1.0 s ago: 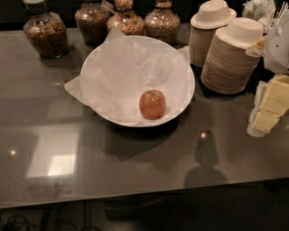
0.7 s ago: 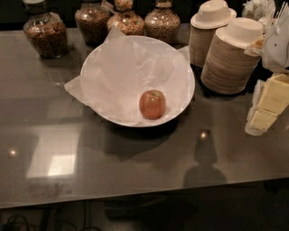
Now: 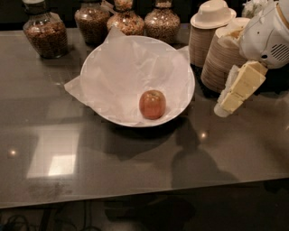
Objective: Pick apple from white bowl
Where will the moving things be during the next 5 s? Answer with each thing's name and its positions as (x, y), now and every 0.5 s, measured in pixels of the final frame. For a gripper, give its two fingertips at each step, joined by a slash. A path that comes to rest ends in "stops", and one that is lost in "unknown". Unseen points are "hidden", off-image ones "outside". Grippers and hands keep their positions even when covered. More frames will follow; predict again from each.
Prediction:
robot gripper: (219, 113)/(219, 42) (211, 112)/(214, 41) (200, 111)/(202, 45) (182, 105)/(185, 59) (165, 99)/(168, 72) (162, 106)/(166, 74) (158, 111)/(163, 78) (156, 114)/(160, 80) (154, 117)/(158, 83) (152, 119)/(156, 86) (151, 119)/(155, 88)

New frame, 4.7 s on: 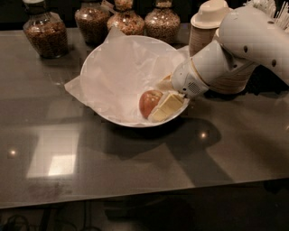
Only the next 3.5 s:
red apple: (153, 105) (153, 105) (153, 105) (153, 104) (154, 104) (155, 102) (154, 96) (150, 84)
robot gripper: (151, 119)/(156, 87) (150, 120)/(154, 89) (149, 120)/(153, 90) (149, 120)/(152, 94) (152, 119)/(153, 97) (152, 118)/(153, 95) (150, 112)/(151, 87) (147, 102)/(149, 75)

